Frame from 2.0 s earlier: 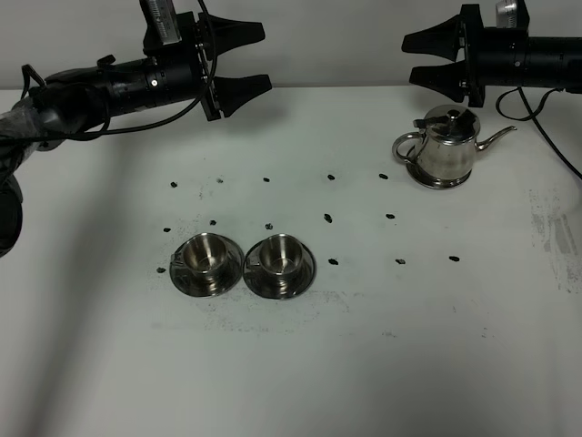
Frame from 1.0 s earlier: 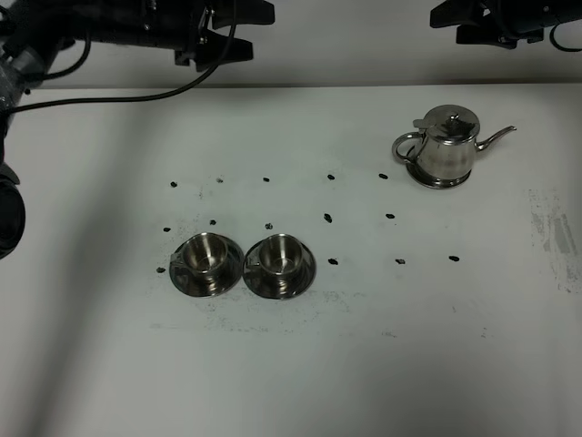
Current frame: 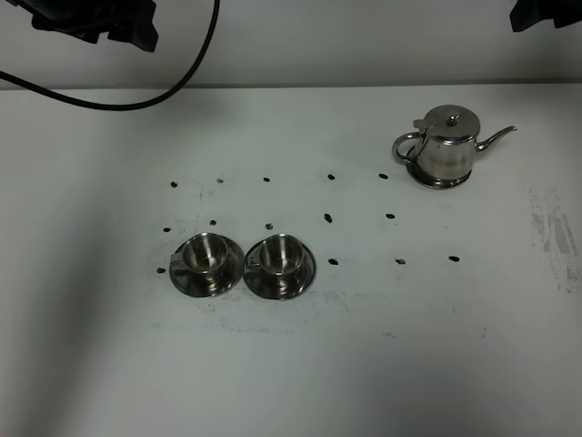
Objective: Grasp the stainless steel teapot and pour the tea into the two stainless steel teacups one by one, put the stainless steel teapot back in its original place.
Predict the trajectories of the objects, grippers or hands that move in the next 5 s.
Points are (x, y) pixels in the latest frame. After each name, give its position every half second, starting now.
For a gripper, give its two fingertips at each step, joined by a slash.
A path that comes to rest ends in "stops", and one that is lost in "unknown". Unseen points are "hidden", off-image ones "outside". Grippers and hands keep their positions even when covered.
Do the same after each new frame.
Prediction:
left gripper: (153, 43)/(96, 37) (84, 73)/(50, 88) outside outside outside outside outside outside outside outside outside
right gripper: (514, 25)/(557, 24) (451, 50)/(481, 51) (419, 87)/(445, 88) (384, 104)/(408, 102) (365, 111)/(386, 108) (355, 128)/(374, 124) (351, 136)/(370, 133) (352, 137)/(371, 134) (365, 135)/(381, 135) (377, 148)/(390, 149) (380, 167)/(392, 163)

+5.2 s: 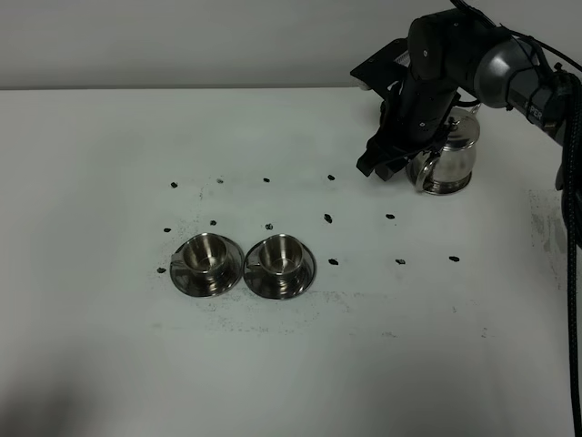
right gripper: (382, 176)/(393, 169) (387, 173)/(400, 167) (390, 160)/(407, 155) (390, 204)/(400, 199) (398, 208)/(410, 204) (412, 209)/(424, 206) (427, 209)/(439, 206) (453, 176)/(477, 170) (469, 149)/(505, 139) (456, 159)/(498, 147) (456, 163)/(499, 150)

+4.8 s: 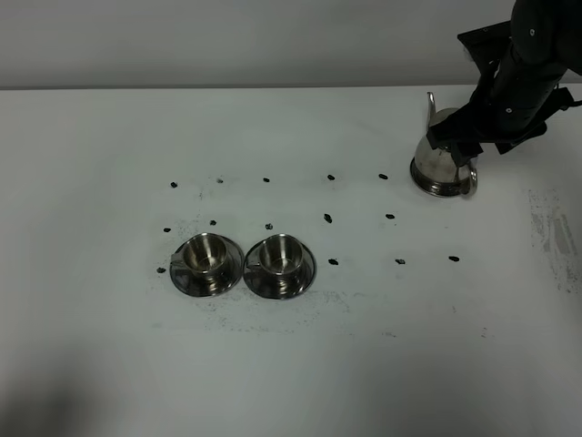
stainless steel teapot: (449, 147) (449, 147) (449, 145) (448, 144) (447, 138) (436, 127) (393, 130) (332, 145) (300, 145) (284, 162) (277, 165)
right gripper: (460, 164)/(503, 151) (448, 161)/(490, 149) (453, 167)/(482, 158) (457, 173)/(474, 167) (460, 172)/(470, 168) (452, 163)/(462, 158) (417, 161)/(426, 155) (373, 162)/(378, 153) (345, 144)/(345, 135) (327, 149)/(323, 141) (315, 147)/(309, 139)

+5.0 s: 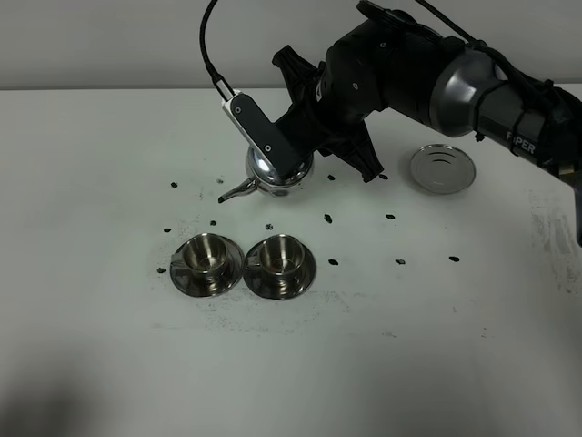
stainless steel teapot: (277, 164) (268, 181) (260, 186) (261, 188) (258, 187) (257, 185) (253, 183) stops
right gripper: (316, 146)/(310, 137) (303, 160)/(298, 152) (295, 164)/(289, 157) (293, 164)/(288, 157) (290, 162)/(284, 155) (287, 160)/(282, 152) (282, 158)/(276, 151) (278, 156)/(273, 148) (278, 155)/(273, 147) (278, 154)/(273, 147) (282, 158)/(277, 151)

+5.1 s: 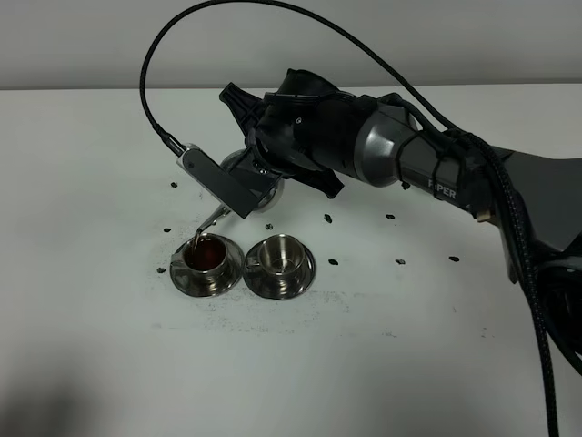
stainless steel teapot: (249, 182) (231, 165) (191, 191) (186, 253) (194, 311) (200, 305) (230, 251) (320, 178) (334, 194) (340, 208) (342, 206)
right gripper: (283, 158)/(277, 151) (273, 154)/(270, 145) (246, 198)/(246, 188) (237, 263)/(239, 252) (238, 320)/(240, 310) (244, 313)/(246, 304) (276, 260)/(278, 250) (369, 178)/(369, 168) (380, 183)/(377, 174) (382, 190)/(378, 181) (381, 185)/(377, 176)

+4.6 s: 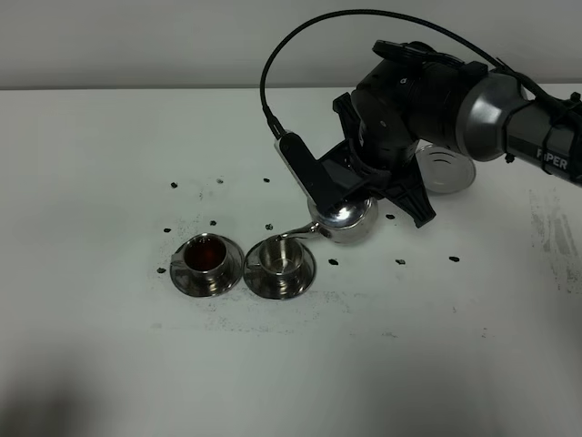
stainless steel teapot: (341, 209) (343, 205) (345, 200) (344, 197) (341, 194) (338, 189) stops
right gripper: (382, 191)/(378, 182) (381, 184)/(377, 175) (381, 176)/(376, 168) (379, 171)/(374, 163) (375, 168)/(370, 160) (370, 162)/(365, 154) stops

